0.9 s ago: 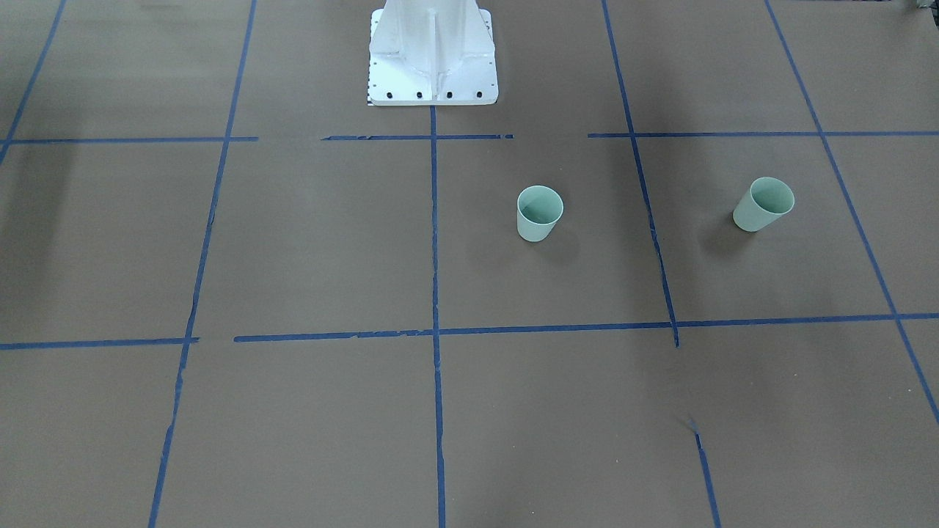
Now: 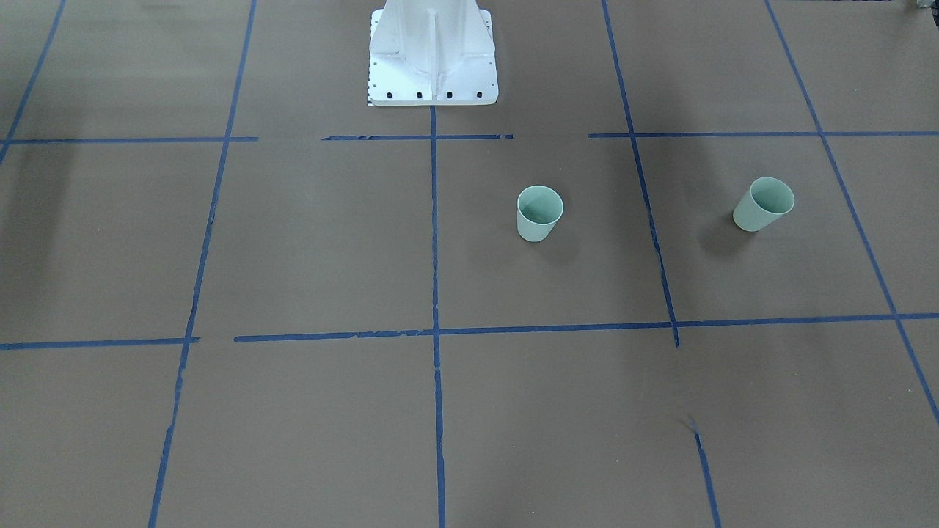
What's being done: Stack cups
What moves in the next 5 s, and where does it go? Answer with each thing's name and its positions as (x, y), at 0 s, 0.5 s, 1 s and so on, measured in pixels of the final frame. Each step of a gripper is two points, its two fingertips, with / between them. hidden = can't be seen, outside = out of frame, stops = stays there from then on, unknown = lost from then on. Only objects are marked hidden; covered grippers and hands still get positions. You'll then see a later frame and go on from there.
mint green cup: (763, 204) (763, 204) (763, 204) (762, 204) (761, 204) (701, 201) (641, 198) (586, 192) (554, 186) (546, 197) (540, 207)
robot's left gripper: outside (909, 194)/(858, 188) (832, 199)/(787, 197) (805, 199)/(768, 199) (785, 201)/(779, 201) (772, 192)/(771, 192) (686, 196)/(685, 196) (599, 180)/(598, 180) (570, 174)/(569, 175) (566, 177)/(564, 178) (590, 169)/(552, 187)

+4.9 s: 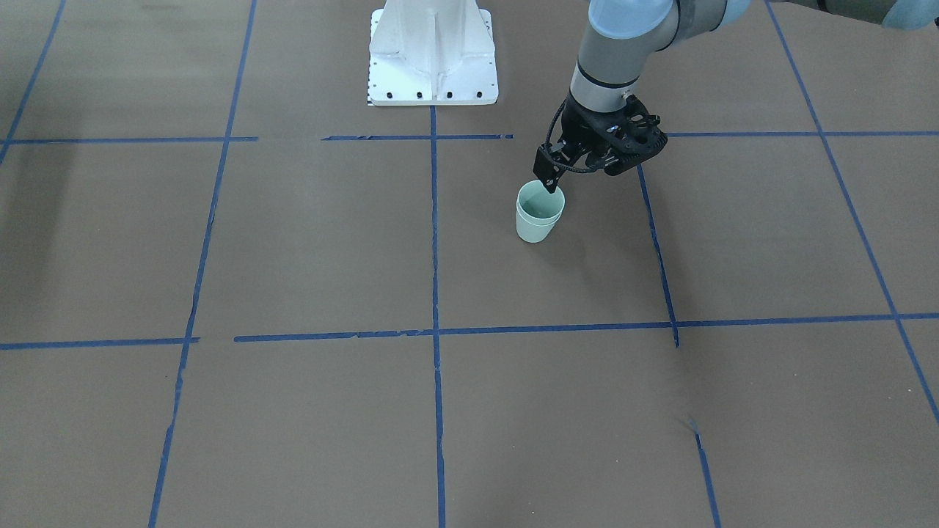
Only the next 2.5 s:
robot's left gripper: (587, 170)/(553, 187) (635, 178)/(586, 193) (813, 197)/(754, 197) outside outside outside

